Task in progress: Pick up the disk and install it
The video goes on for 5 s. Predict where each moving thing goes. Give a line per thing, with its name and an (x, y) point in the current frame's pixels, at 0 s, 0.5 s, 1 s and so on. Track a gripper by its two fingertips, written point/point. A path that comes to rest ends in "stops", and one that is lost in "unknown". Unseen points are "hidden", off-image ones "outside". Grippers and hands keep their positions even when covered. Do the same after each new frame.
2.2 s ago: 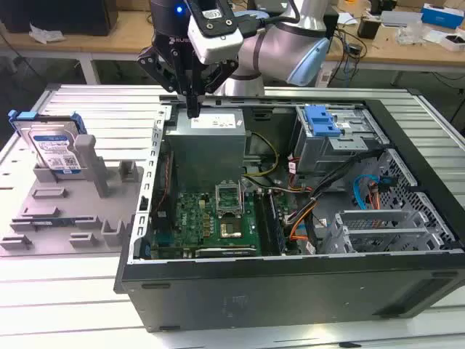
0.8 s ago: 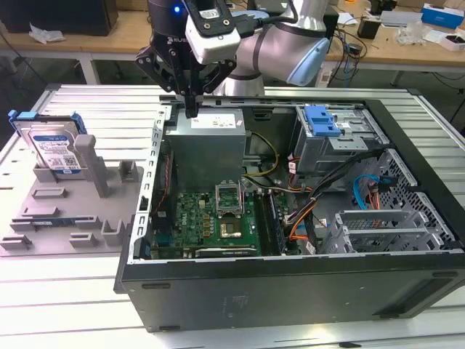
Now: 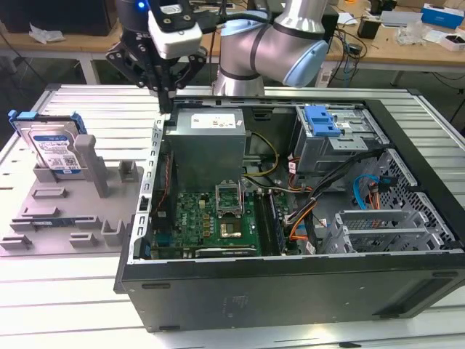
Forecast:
gripper: (166, 110)/(166, 110) (151, 109)/(150, 108) (139, 107)/(139, 107) (123, 106)/(122, 106) (109, 104)/(108, 104) (93, 102)/(93, 102) (84, 100)/(83, 100) (72, 97)/(71, 97) (62, 93)/(62, 93) (54, 90)/(54, 90) (50, 88)/(50, 88)

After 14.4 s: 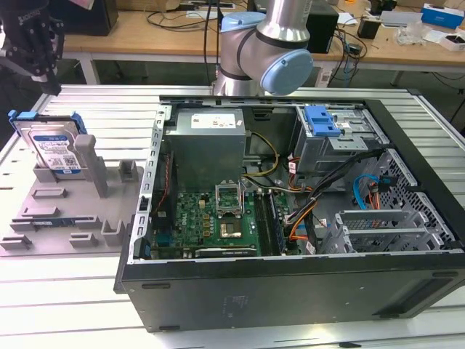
gripper: (51, 94)/(51, 94) (52, 94)/(52, 94) (54, 94)/(53, 94) (55, 94)/(55, 95) (56, 94)/(55, 95) (56, 94)/(56, 95) (56, 94)/(56, 94) (58, 91)/(55, 98) (60, 87)/(53, 100) (61, 84)/(52, 100) (59, 83)/(50, 99)

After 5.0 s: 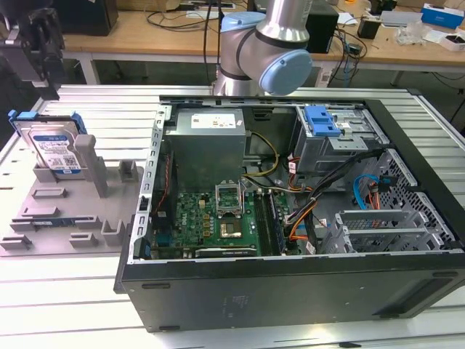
gripper: (59, 83)/(50, 99) (55, 83)/(45, 99) (49, 83)/(38, 99) (48, 83)/(35, 99) (43, 85)/(30, 101) (39, 87)/(25, 103) (38, 89)/(24, 105) (36, 92)/(23, 109) (35, 95)/(21, 112) (35, 98)/(22, 114) (35, 100)/(22, 116)

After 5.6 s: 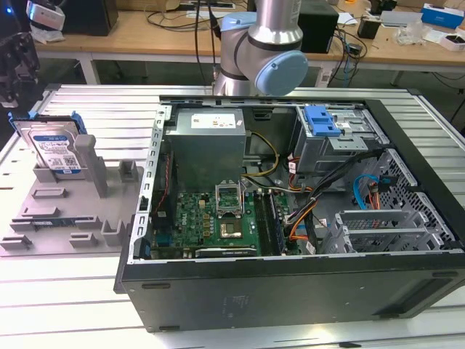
gripper: (34, 101)/(22, 118) (33, 103)/(21, 120) (33, 105)/(22, 121) (33, 106)/(22, 122) (34, 107)/(23, 123) (34, 108)/(23, 124) (34, 109)/(23, 126) (34, 111)/(23, 127) (34, 112)/(23, 129) stops

